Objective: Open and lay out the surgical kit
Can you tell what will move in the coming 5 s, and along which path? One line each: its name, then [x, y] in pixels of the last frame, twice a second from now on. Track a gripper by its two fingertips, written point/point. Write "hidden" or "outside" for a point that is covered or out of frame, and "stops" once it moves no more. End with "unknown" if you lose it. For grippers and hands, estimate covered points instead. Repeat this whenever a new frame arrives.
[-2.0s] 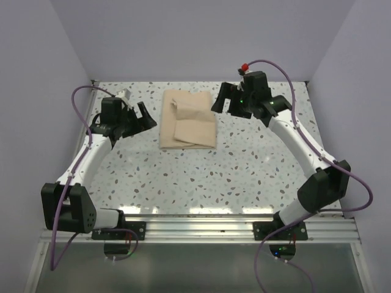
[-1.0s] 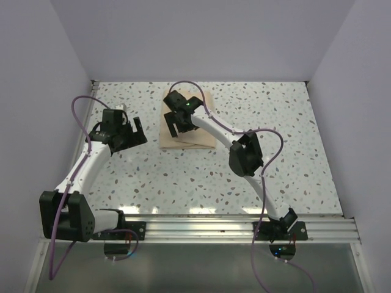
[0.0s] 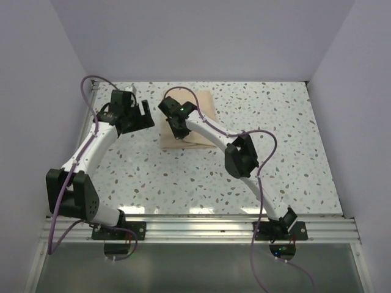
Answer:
beige cloth wrap: [188, 120] [195, 121] [208, 120] [209, 120] [202, 121] [195, 121] [195, 121] [195, 121] [195, 121] [191, 122] [188, 123]
robot's left gripper: [136, 128]/[154, 124] [181, 117]/[197, 119] [187, 134]/[201, 138] [189, 128]/[189, 128] [113, 143]/[133, 137] [115, 160]/[135, 153] [114, 166]/[133, 159] [110, 172]/[130, 165] [109, 165]/[130, 157] [112, 158]/[134, 152] [112, 158]/[133, 151]
robot's right gripper: [183, 136]/[183, 136] [236, 116]/[236, 116] [241, 133]/[261, 131] [245, 109]/[265, 110] [240, 96]/[257, 100] [241, 87]/[253, 92] [243, 95]/[253, 98] [246, 97]/[246, 97] [247, 96]/[247, 96] [229, 103]/[229, 103] [211, 129]/[212, 129]

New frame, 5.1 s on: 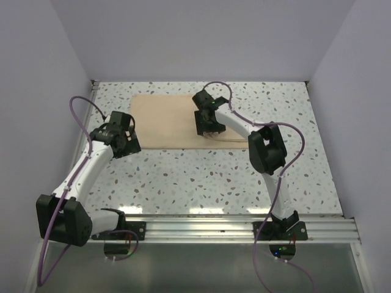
beige cloth wrap: [187, 123] [187, 123] [187, 123] [188, 123] [194, 120] [198, 120] [199, 120] [199, 120] [199, 120] [199, 122] [197, 130]
robot's left gripper: [112, 158]/[133, 151] [112, 158]/[134, 151] [112, 157]/[133, 151] [112, 158]/[133, 153] [112, 155]/[133, 149] [113, 153]/[134, 148] [114, 154]/[135, 148] [114, 156]/[135, 151] [113, 156]/[135, 150] [113, 156]/[135, 150] [114, 122]/[135, 115]
robot's right gripper: [204, 134]/[219, 132] [201, 126]/[217, 124] [200, 131]/[212, 129] [205, 123]/[205, 123] [245, 85]/[263, 86] [249, 82]/[268, 83] [230, 86]/[250, 87] [201, 120]/[215, 118] [204, 136]/[210, 134] [210, 136]/[210, 136] [218, 176]/[218, 176]

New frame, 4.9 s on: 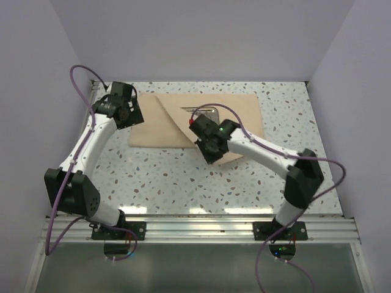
beige cloth wrap: [198, 125] [193, 155] stops
steel tweezers: hidden [179, 122] [179, 122] [179, 122] [179, 122] [179, 122] [177, 120] [174, 123] [177, 160] [184, 173] [191, 178]
robot's left gripper: [114, 129]/[136, 122] [117, 121]/[138, 114] [131, 127]/[151, 122] [167, 111]/[178, 110] [174, 112]/[180, 112] [176, 115]/[179, 115] [178, 116]/[178, 116] [168, 106]/[168, 106] [174, 159]/[174, 159] [176, 163]/[191, 160] [152, 147]/[167, 142]
robot's right gripper: [212, 162]/[212, 162] [240, 196]/[260, 189] [220, 164]/[241, 157] [215, 134]/[218, 133] [219, 138]/[220, 138] [221, 140]/[221, 140] [223, 142]/[223, 142] [200, 120]/[214, 117] [191, 113]/[208, 112] [193, 114]/[199, 114] [190, 119]/[194, 119]

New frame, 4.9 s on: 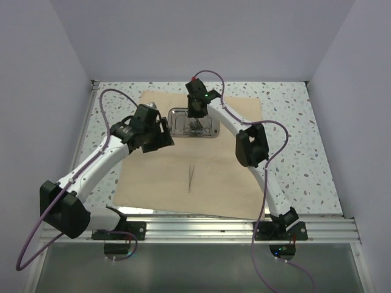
steel tweezers: [182, 123] [182, 123] [182, 123] [182, 123] [182, 123] [182, 123] [182, 123] [182, 123] [182, 132] [187, 157] [185, 170]
steel surgical scissors: [190, 123] [189, 123] [188, 124] [189, 124] [210, 131] [239, 176] [241, 183] stops
robot's left gripper: [158, 148]/[174, 143] [150, 151]/[165, 147] [149, 153]/[164, 148] [147, 153]/[162, 149] [151, 143]/[165, 141] [166, 128]/[178, 127] [179, 118]/[185, 118] [183, 122]/[184, 122] [181, 127]/[181, 127] [188, 155]/[188, 155] [180, 162]/[193, 161]
robot's right gripper: [190, 117]/[194, 117] [189, 122]/[193, 122] [186, 127]/[188, 127] [188, 126]/[189, 125] [208, 128]/[208, 128] [241, 179]/[241, 179] [237, 172]/[248, 172] [229, 149]/[239, 148] [197, 115]/[207, 114] [199, 124]/[208, 123] [201, 121]/[203, 121]

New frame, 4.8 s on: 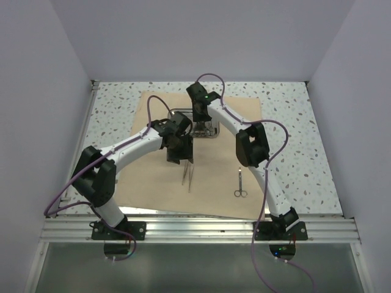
steel tweezers: hidden hidden [175, 122] [175, 122] [175, 122] [175, 122] [175, 122] [175, 122] [175, 122] [175, 122] [174, 132]
ring-handled steel forceps: [202, 125] [202, 125] [206, 125] [221, 146] [225, 155] [225, 155] [225, 156] [225, 158] [239, 175] [247, 194] [247, 200]
robot's left gripper: [180, 162]/[193, 161] [181, 156]/[194, 155] [171, 140]/[184, 138] [167, 120]/[177, 120] [170, 124]/[180, 124] [169, 124]/[178, 124] [165, 120]/[175, 120] [168, 119]/[177, 119] [170, 121]/[179, 121] [175, 123]/[177, 123] [172, 130]/[172, 130]
robot's right gripper: [199, 121]/[204, 121] [201, 121]/[203, 121] [204, 121]/[206, 121] [228, 142]/[228, 142] [231, 171]/[244, 171] [218, 150]/[229, 149] [216, 147]/[222, 147] [220, 148]/[220, 148] [235, 152]/[235, 152] [239, 179]/[256, 178] [214, 130]/[232, 130]

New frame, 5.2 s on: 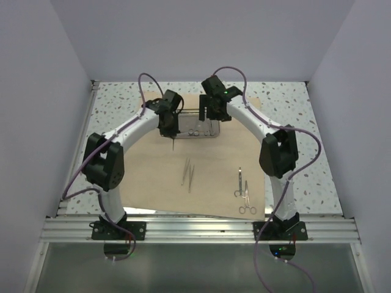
steel tweezers: [173, 137] [177, 163] [178, 168] stops
steel scalpel handle: [211, 123] [211, 123] [211, 123] [211, 123] [209, 123] [207, 123] [194, 117] [153, 169] [153, 172] [153, 176] [153, 176]
robot's left gripper: [175, 137]/[175, 137] [176, 168]/[181, 168] [180, 152]/[191, 152] [175, 154]/[186, 153] [169, 152]/[180, 151] [165, 150]/[176, 149] [143, 136]/[156, 133] [106, 130]/[123, 123] [107, 136]/[124, 128] [145, 114]/[159, 111] [188, 114]/[199, 114]
robot's right gripper: [205, 120]/[222, 120] [199, 121]/[213, 123] [199, 118]/[209, 119] [201, 114]/[210, 114] [206, 113]/[208, 113] [207, 114]/[207, 114] [198, 104]/[198, 104] [153, 156]/[153, 156] [145, 158]/[157, 162] [185, 111]/[202, 117] [227, 120]/[247, 124]

